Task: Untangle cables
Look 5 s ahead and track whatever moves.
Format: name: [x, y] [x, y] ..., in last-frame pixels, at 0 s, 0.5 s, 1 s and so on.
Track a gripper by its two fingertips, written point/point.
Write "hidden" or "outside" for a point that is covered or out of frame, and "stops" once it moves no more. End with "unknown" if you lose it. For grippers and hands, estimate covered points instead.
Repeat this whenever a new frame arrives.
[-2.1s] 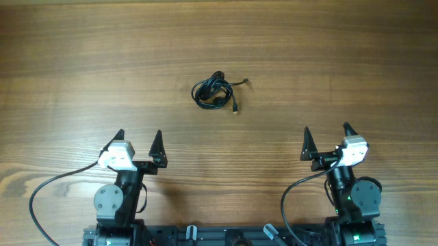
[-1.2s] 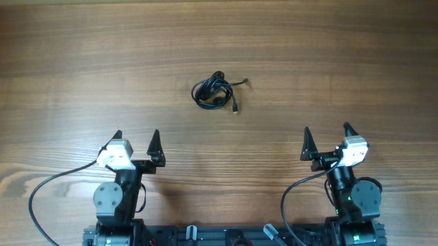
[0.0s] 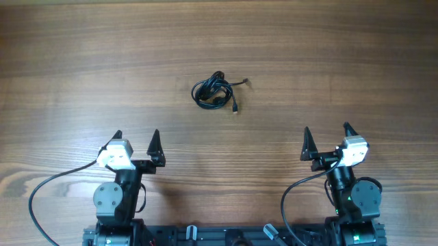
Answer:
tangled black cable bundle: [216, 92] [216, 92] [216, 92] [216, 92] [216, 92] [216, 92] [216, 92] [217, 87] [222, 79] [226, 77] [226, 85]
robot's left gripper: [121, 131]/[156, 131] [123, 131]/[157, 131] [124, 129]/[157, 129] [127, 98]/[161, 96] [156, 70]/[188, 67] [182, 68]/[211, 68] [202, 82]/[218, 84] [209, 82]/[209, 82] [206, 66]/[206, 66] [213, 71]/[213, 71] [209, 73]/[209, 72]
robot's right gripper: [306, 128]/[343, 124] [306, 128]/[342, 124] [293, 134]/[325, 124] [291, 117]/[323, 104] [283, 93]/[313, 83] [276, 86]/[304, 82] [275, 88]/[303, 84] [275, 88]/[303, 84] [263, 83]/[284, 77] [228, 81]/[242, 79] [237, 91]/[255, 91]

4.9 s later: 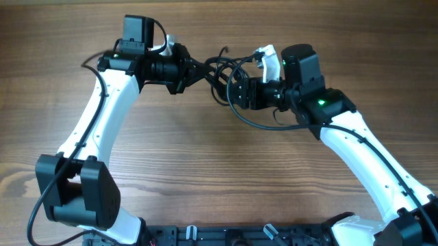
tangled black cable bundle: [229, 78] [212, 114] [233, 76] [241, 75] [243, 75] [243, 74] [242, 73] [236, 79] [231, 85] [239, 85] [250, 84]
robot's left gripper: [210, 72]/[210, 71] [198, 105]/[198, 105] [222, 77]/[222, 76] [229, 72]/[229, 72] [230, 72]/[230, 72] [231, 73]/[232, 73] [219, 79]/[220, 79] [207, 84]/[208, 84] [213, 84]/[213, 84] [225, 85]/[226, 85] [238, 79]/[238, 79]
robot's right gripper: [228, 90]/[243, 89] [277, 87]/[299, 94] [256, 91]/[276, 88] [242, 83]/[257, 82] [235, 76]/[244, 78] [237, 70]/[238, 71] [280, 59]/[280, 59] [322, 85]/[323, 85] [310, 92]/[312, 92] [283, 82]/[298, 80] [262, 78]/[271, 77]

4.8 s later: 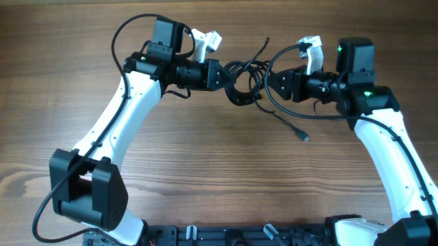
tangled black cable bundle: [250, 84] [251, 84] [256, 76] [265, 72] [253, 75] [252, 68] [253, 65] [253, 65] [256, 59] [267, 52] [254, 52]
robot's left gripper: [234, 80]/[235, 80] [239, 79]/[239, 79] [234, 80]/[234, 80] [242, 81]/[243, 81] [227, 77]/[228, 77] [236, 69]/[236, 69] [229, 63]/[229, 63] [234, 67]/[234, 67] [234, 67]/[234, 67] [240, 68]/[241, 68] [235, 61]/[235, 61]
robot's right gripper: [267, 79]/[277, 77] [254, 70]/[261, 70] [288, 53]/[288, 53] [335, 50]/[335, 50] [315, 61]/[319, 62] [316, 52]/[329, 55] [283, 50]/[290, 45] [269, 32]/[278, 29] [283, 20]/[283, 20] [329, 17]/[329, 17] [348, 46]/[348, 47]

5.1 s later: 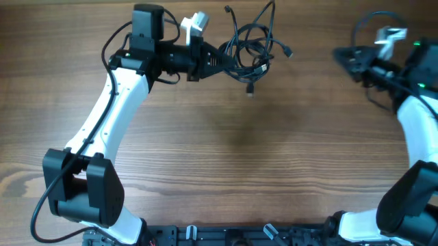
tangled black cable bundle: [250, 53] [243, 66] [246, 72] [246, 72] [244, 108] [247, 102] [246, 100] stops
robot's left gripper: [233, 64]/[234, 64] [231, 78]/[231, 78] [234, 84]/[234, 84] [237, 84]/[239, 83] [238, 103]/[250, 69] [220, 96]/[240, 86] [210, 94]/[228, 85] [220, 97]/[234, 90] [224, 104]/[237, 99] [230, 100]/[240, 97] [232, 101]/[240, 98]
robot's right gripper: [330, 53]/[332, 57] [276, 70]/[283, 71] [275, 70]/[283, 69] [275, 80]/[284, 81] [275, 80]/[287, 82] [277, 81]/[290, 83] [264, 84]/[280, 82] [265, 83]/[281, 82] [266, 84]/[281, 83] [264, 87]/[279, 85] [247, 95]/[263, 93]

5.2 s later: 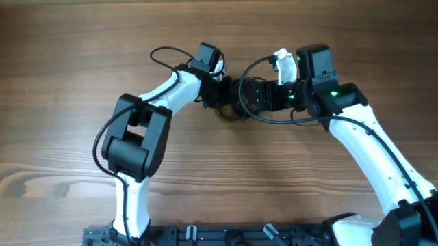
tangled black cable bundle: [243, 99] [243, 99] [244, 99] [250, 97] [251, 98] [253, 84] [244, 87] [242, 89] [241, 89] [240, 88] [239, 73]
robot's left gripper: [235, 101]/[238, 100] [237, 99]/[237, 99] [237, 99]/[237, 99] [238, 99]/[239, 99] [236, 97]/[236, 97] [240, 73]/[240, 73] [234, 79]/[234, 79] [231, 81]/[231, 81] [231, 81]/[231, 81] [232, 79]/[232, 79] [228, 56]/[228, 56]
robot's right gripper: [248, 95]/[265, 92] [244, 99]/[259, 94] [250, 98]/[250, 97] [261, 72]/[261, 72] [299, 83]/[299, 83] [302, 87]/[302, 87] [299, 84]/[300, 84] [297, 84]/[297, 84] [283, 78]/[283, 78] [265, 74]/[265, 74] [259, 80]/[272, 84]

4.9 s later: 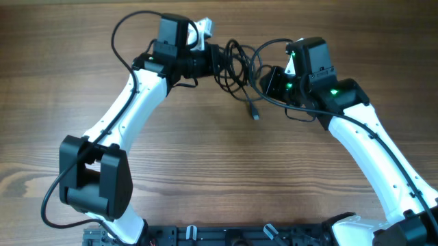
tangled black cable bundle: [237, 72] [247, 78] [256, 83] [252, 84] [247, 85] [254, 76] [245, 83] [233, 97] [232, 108] [230, 119] [230, 122]
robot's left gripper: [230, 61]/[230, 61] [242, 62]/[242, 62] [245, 66]/[245, 66] [245, 67]/[245, 67] [245, 67]/[245, 67] [245, 67]/[245, 67] [234, 78]/[235, 78] [230, 79]/[230, 79] [239, 98]/[252, 67] [214, 101]/[236, 95] [201, 96]/[222, 98]
robot's right gripper: [261, 81]/[269, 84] [263, 57]/[275, 56] [263, 65]/[273, 63] [257, 72]/[263, 70] [243, 73]/[250, 70] [250, 65]/[250, 65] [333, 44]/[333, 44] [310, 57]/[319, 59] [301, 61]/[317, 65] [302, 67]/[322, 72] [291, 70]/[311, 72]

